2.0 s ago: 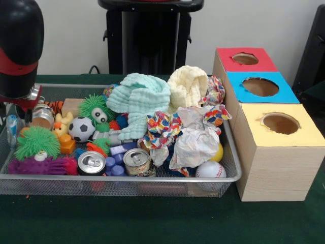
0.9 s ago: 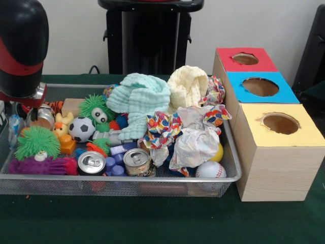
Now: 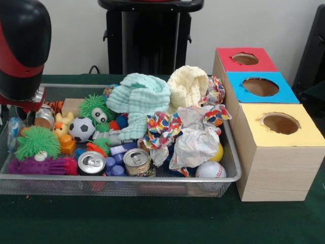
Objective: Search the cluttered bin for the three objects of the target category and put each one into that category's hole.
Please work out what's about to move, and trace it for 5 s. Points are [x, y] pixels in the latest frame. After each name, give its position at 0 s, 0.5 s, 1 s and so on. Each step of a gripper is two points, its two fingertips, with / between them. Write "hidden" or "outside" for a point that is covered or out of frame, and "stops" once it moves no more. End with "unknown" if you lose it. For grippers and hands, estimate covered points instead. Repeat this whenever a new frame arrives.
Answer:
crushed clear plastic bottle with blue label: [15, 134] [15, 134] [15, 134] [15, 134] [15, 134] [12, 136] [10, 138] [7, 121] [4, 91] [28, 69] [71, 62]
gripper: [24, 125]/[5, 122] [23, 125]/[4, 122] [21, 127]/[2, 124] [21, 128]/[2, 125] [21, 128]/[2, 125] [9, 131]/[3, 130] [8, 133]/[2, 132] [3, 124]/outside outside [26, 57]/[19, 55] [68, 54]/[61, 53]

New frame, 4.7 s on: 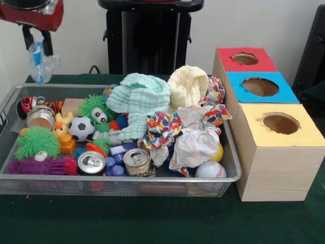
crushed clear plastic bottle with blue label: [42, 63] [90, 62] [140, 59] [191, 48] [219, 44] [216, 55] [224, 71] [243, 73] [254, 70] [253, 71] [251, 73]
gripper: [39, 55]/[32, 53] [86, 54]/[78, 53] [134, 53]/[127, 53] [190, 40]/[182, 41] [219, 34]/[212, 35] [213, 47]/[206, 47] [214, 69]/[207, 68] [243, 67]/[236, 66] [253, 61]/[246, 61] [251, 63]/[244, 63] [249, 68]/[243, 67]

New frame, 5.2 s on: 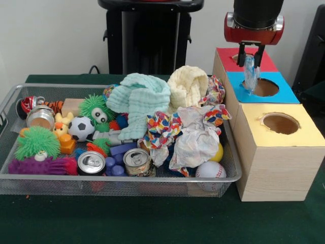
crushed clear plastic bottle with blue label: [251, 74] [251, 75] [255, 77] [261, 79] [262, 80] [260, 80] [256, 81] [254, 83] stops
gripper: [249, 68]/[242, 68] [248, 68]/[242, 67] [252, 69]/[246, 68] [260, 74]/[253, 73] [266, 76]/[247, 74] [266, 77]/[248, 74] [266, 71]/[247, 69] [262, 61]/[242, 59] [256, 61]/[236, 58] [241, 60]/[241, 60] [241, 60]/[241, 60]

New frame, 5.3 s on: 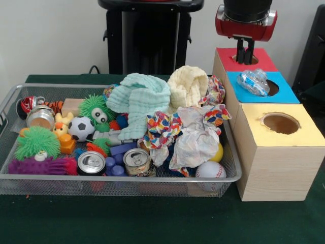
crushed clear plastic bottle with blue label: [254, 83] [254, 83] [254, 83] [254, 83] [254, 83] [254, 83] [254, 83] [254, 83] [254, 83] [255, 82] [260, 81]
gripper: [241, 64]/[241, 64] [238, 78]/[238, 78] [237, 84]/[237, 84] [239, 86]/[239, 86] [240, 86]/[240, 86] [240, 86]/[240, 86] [240, 86]/[240, 86] [240, 85]/[240, 85] [241, 80]/[241, 80] [234, 81]/[234, 81] [238, 85]/[238, 85]

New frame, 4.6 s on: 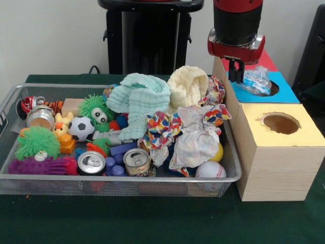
crushed clear plastic bottle with blue label: [255, 81] [262, 81] stops
gripper: [233, 82]/[233, 82] [241, 85]/[241, 85] [243, 86]/[243, 86] [243, 86]/[243, 86] [243, 87]/[243, 87] [243, 87]/[243, 87] stops

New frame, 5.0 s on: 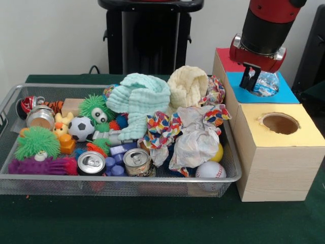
gripper: [244, 90]/[244, 90] [244, 90]/[244, 90] [244, 90]/[244, 90] [244, 90]/[244, 90] [243, 90]/[243, 90] [243, 90]/[243, 90] [243, 89]/[243, 89] [242, 87]/[242, 87] [228, 84]/[228, 84] [226, 76]/[226, 76] [241, 68]/[241, 68]

